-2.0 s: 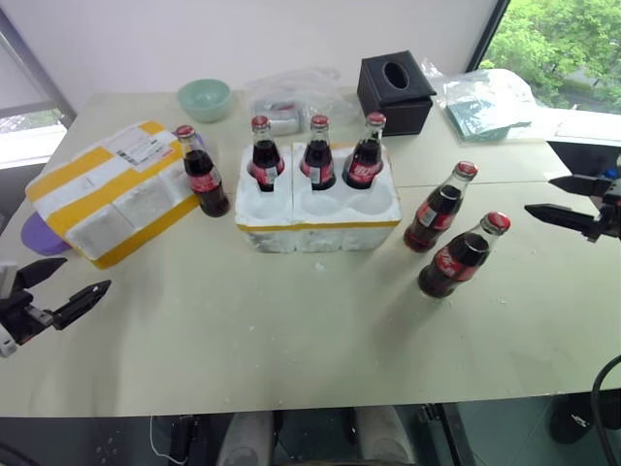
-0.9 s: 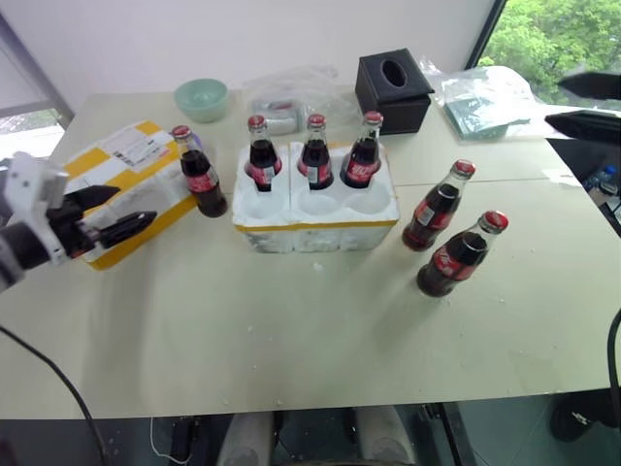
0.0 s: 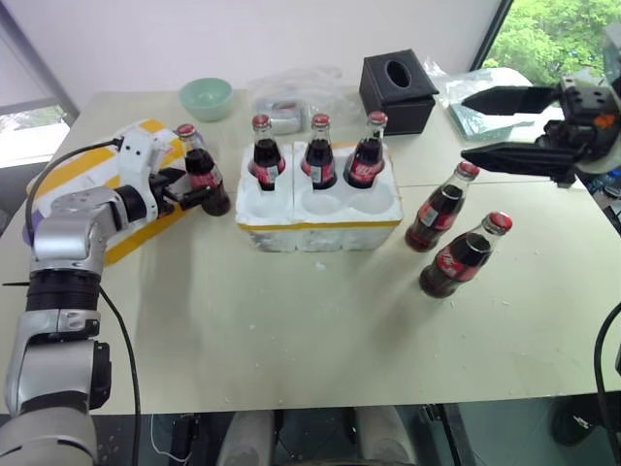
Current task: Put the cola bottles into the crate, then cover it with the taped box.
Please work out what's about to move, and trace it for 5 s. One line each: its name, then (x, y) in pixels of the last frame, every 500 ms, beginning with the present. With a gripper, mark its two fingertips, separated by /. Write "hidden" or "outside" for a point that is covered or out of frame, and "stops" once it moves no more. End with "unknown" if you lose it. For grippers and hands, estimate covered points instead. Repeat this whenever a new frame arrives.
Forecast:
glass cola bottle: (204, 176) (204, 176) (206, 175) (197, 108) (253, 132) (262, 160) (263, 181) (267, 186) stops
left gripper: (188, 171)/(213, 190) (205, 166)/(231, 184) (208, 168)/(232, 183) (211, 113)/(234, 132) (264, 139)/(284, 159) (272, 168)/(287, 190) (274, 179)/(290, 206) (252, 155)/(262, 189) (253, 171)/(253, 212) (263, 188)/(263, 232) (264, 185)/(268, 228)
right gripper: (461, 102)/(460, 153) (460, 101)/(456, 152) (457, 111)/(452, 160) (458, 115)/(452, 165) (458, 124)/(449, 171) (463, 126)/(451, 169) (464, 127)/(450, 170) (494, 120)/(478, 162) (570, 171)/(544, 199) (532, 251)/(502, 278) (483, 253)/(455, 278)

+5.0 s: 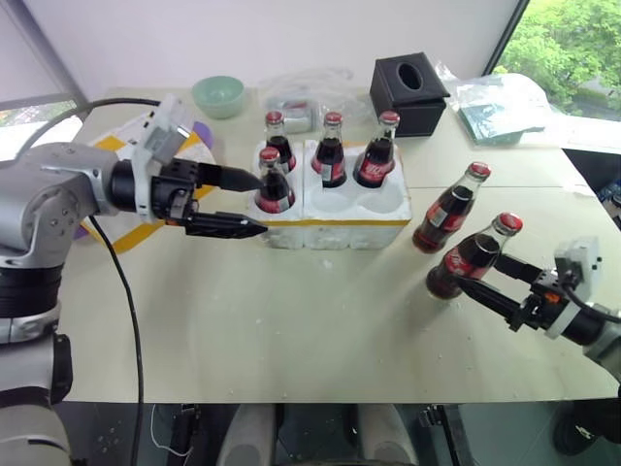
glass cola bottle: (462, 258) (469, 220) (476, 182) (418, 164) (355, 173) (325, 182) stops
glass cola bottle: (441, 211) (441, 211) (441, 211) (441, 211) (441, 211) (441, 211) (441, 211) (441, 211) (441, 211) (446, 208) (454, 205)
left gripper: (264, 184)/(268, 228) (263, 183)/(269, 227) (263, 182)/(270, 225) (256, 178)/(266, 222) (249, 174)/(262, 217) (247, 170)/(263, 213) (258, 162)/(272, 204) (273, 158)/(283, 199) (277, 164)/(286, 207) (280, 168)/(288, 212) (283, 174)/(292, 219)
right gripper: (479, 252)/(452, 278) (478, 210)/(451, 235) (478, 167)/(450, 192) (418, 157)/(393, 182) (355, 168)/(334, 194) (336, 171)/(317, 200) (389, 189)/(366, 213) (446, 214)/(415, 230) (471, 210)/(436, 224) (462, 204)/(430, 216) (452, 195)/(426, 208)

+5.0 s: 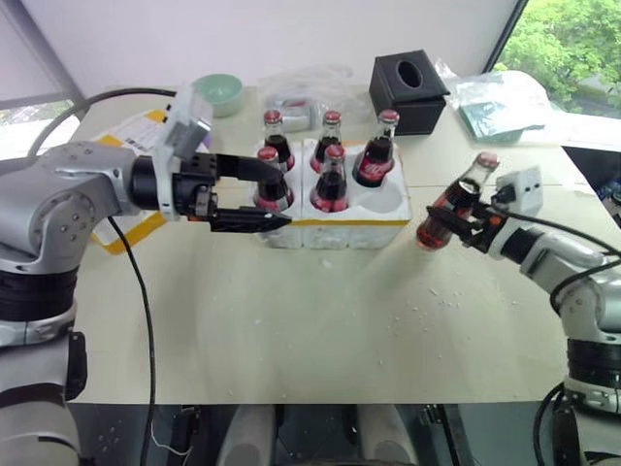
glass cola bottle: (454, 205) (410, 154) (380, 169) (366, 184) (373, 184) stops
white foam box with yellow tape: (118, 184) (118, 184) (118, 184) (118, 184) (118, 184) (118, 184) (118, 182) (115, 172) (122, 149) (163, 61) (271, 57)
left gripper: (283, 174)/(292, 219) (283, 170)/(291, 216) (278, 168)/(288, 213) (254, 164)/(270, 208) (144, 173)/(179, 203) (38, 230)/(69, 245) (37, 216)/(68, 241) (45, 207)/(65, 225) (52, 183)/(65, 195) (62, 85)/(74, 99) (148, 56)/(156, 72)
right gripper: (452, 195)/(426, 208) (403, 148)/(378, 167) (374, 168)/(351, 190) (369, 166)/(343, 194) (415, 143)/(392, 175) (435, 123)/(425, 170) (437, 120)/(425, 165) (441, 121)/(427, 168) (447, 130)/(432, 177) (458, 141)/(441, 184) (463, 146)/(445, 189)

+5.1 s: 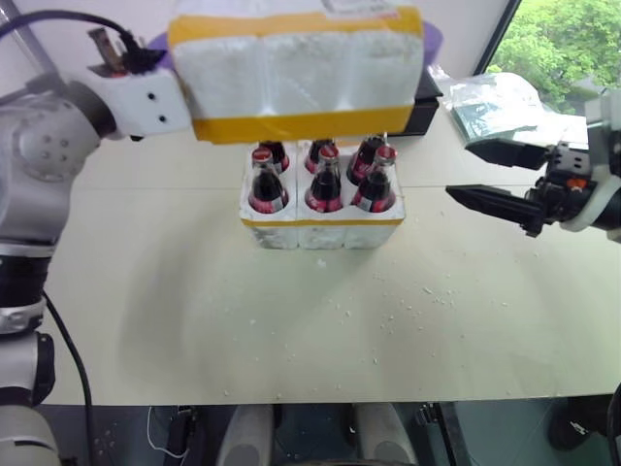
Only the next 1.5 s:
white foam box with yellow tape: (296, 60) (312, 100) (321, 140) (325, 156)
left gripper: (169, 53)/(177, 70) (189, 82)/(197, 111) (205, 109)/(213, 154) (211, 125)/(217, 175)

